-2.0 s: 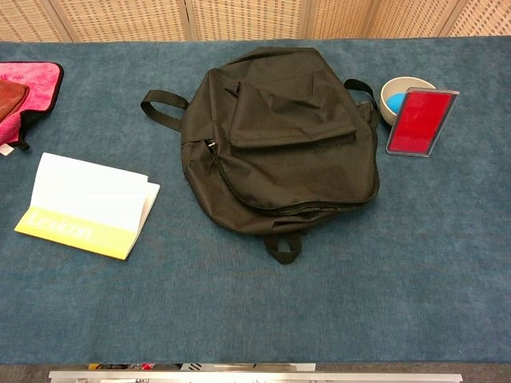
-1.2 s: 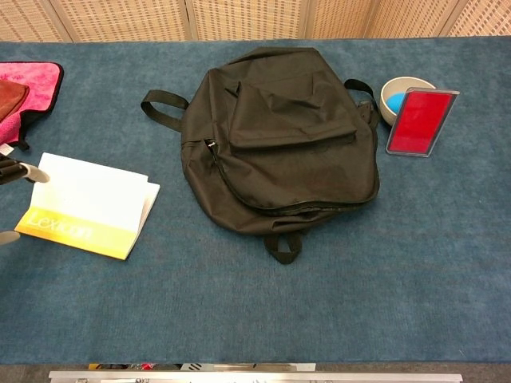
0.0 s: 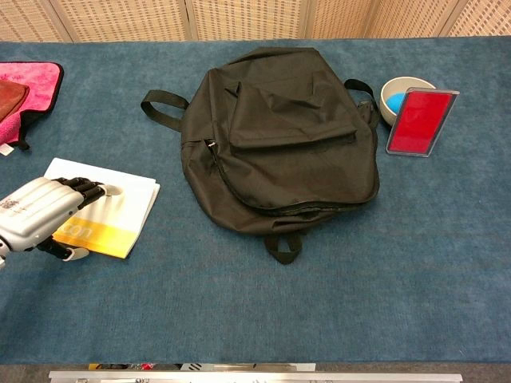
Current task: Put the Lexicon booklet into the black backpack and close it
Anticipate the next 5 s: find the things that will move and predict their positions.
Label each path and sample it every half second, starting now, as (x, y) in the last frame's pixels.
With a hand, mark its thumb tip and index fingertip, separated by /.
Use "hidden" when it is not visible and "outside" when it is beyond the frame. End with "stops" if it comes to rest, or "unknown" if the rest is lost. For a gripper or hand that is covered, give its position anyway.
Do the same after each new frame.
white and yellow Lexicon booklet: (89, 207) (93, 207) (98, 203) (101, 179) (93, 167) (84, 157) (84, 138) (85, 120) (76, 127) (71, 131) (68, 131)
left robot hand: (87, 252)/(121, 191) (90, 251)/(121, 191) (101, 246)/(126, 190) (110, 207)/(125, 176) (96, 191)/(100, 178) (85, 173)/(85, 163) (77, 151)/(82, 134) (65, 124)/(65, 106) (53, 139)/(56, 120) (47, 142)/(48, 125) (43, 142)/(44, 124)
right robot hand: outside outside outside outside outside outside outside outside (391, 191)/(358, 117) (341, 208)/(305, 143) (315, 207)/(280, 149)

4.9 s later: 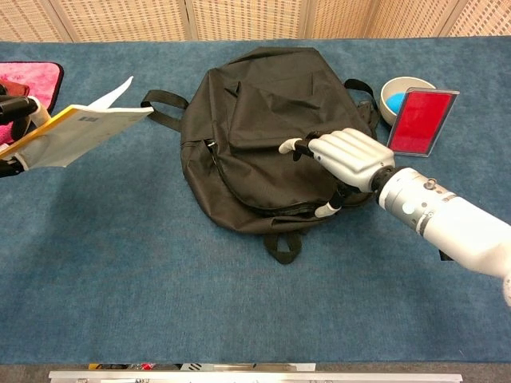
white and yellow Lexicon booklet: (68, 131) (66, 130) (70, 129) (104, 132) (144, 133) (182, 126) (190, 119) (175, 116) (179, 115) (199, 120) (215, 125)
black backpack: (277, 144) (276, 144) (276, 156) (277, 152) (278, 144) (268, 123) (256, 120) (255, 125) (254, 125) (254, 122) (255, 118)
left robot hand: (43, 142)/(45, 124) (42, 141)/(42, 124) (47, 140)/(49, 124) (85, 146)/(88, 130) (125, 153)/(129, 140) (157, 152)/(161, 142) (168, 143)/(171, 132) (157, 135)/(160, 123) (162, 134)/(164, 122) (182, 141)/(185, 130) (200, 148)/(204, 138)
right robot hand: (316, 213)/(280, 151) (310, 183)/(281, 141) (291, 153)/(279, 137) (269, 93)/(259, 76) (250, 43)/(244, 24) (236, 6)/(229, 0) (210, 10)/(206, 0) (217, 29)/(213, 14) (216, 28)/(210, 10) (210, 19)/(203, 2) (218, 13)/(207, 0)

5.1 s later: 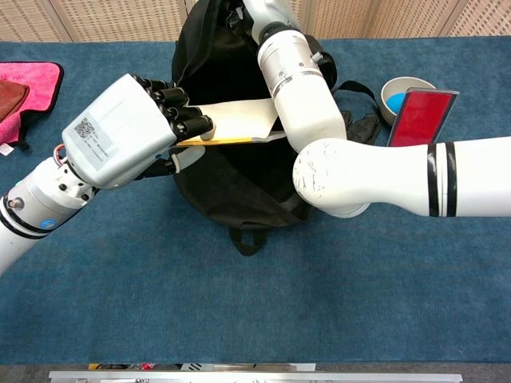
white and yellow Lexicon booklet: (217, 125) (233, 136) (252, 160) (243, 152) (244, 149) (245, 144) (243, 139) (244, 138) (242, 135) (238, 130) (238, 129)
black backpack: (255, 117) (254, 117) (251, 120) (250, 121) (249, 123) (248, 122) (247, 120) (245, 119) stops
left robot hand: (203, 148)/(207, 139) (220, 162)/(224, 152) (240, 186)/(248, 176) (250, 178)/(264, 169) (262, 172)/(278, 162) (267, 167)/(284, 157) (270, 161)/(287, 150) (272, 157)/(289, 144) (271, 153)/(287, 139) (268, 148)/(283, 132) (272, 146)/(287, 132)
right robot hand: (221, 11)/(209, 0) (222, 13)/(204, 0) (215, 22)/(191, 16) (211, 26)/(187, 21) (208, 28)/(184, 23) (208, 26)/(185, 20) (209, 22)/(185, 15) (208, 19)/(182, 12) stops

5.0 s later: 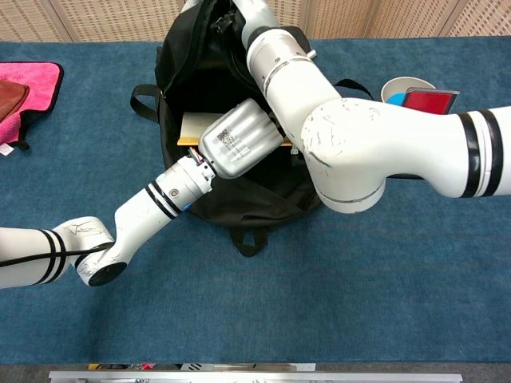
white and yellow Lexicon booklet: (238, 129) (236, 128) (236, 131) (236, 132) (235, 134) (235, 138) (234, 142) stops
black backpack: (243, 117) (244, 116) (245, 116) (247, 118) (250, 122) (250, 131) (249, 137) stops
left robot hand: (272, 146)/(287, 132) (271, 148)/(285, 128) (267, 155)/(286, 116) (233, 165)/(257, 118) (176, 163)/(205, 100) (112, 150)/(136, 75) (91, 140)/(106, 64) (82, 136)/(93, 58) (71, 131)/(77, 51) (46, 130)/(46, 47) (14, 141)/(9, 56)
right robot hand: (208, 18)/(181, 11) (212, 13)/(186, 6) (218, 13)/(191, 4) (225, 15)/(198, 7) (233, 24)/(206, 16) (234, 52)/(210, 32) (207, 101)/(193, 35) (207, 124)/(195, 39) (245, 95)/(233, 7) (365, 53)/(354, 3) (495, 55)/(493, 14)

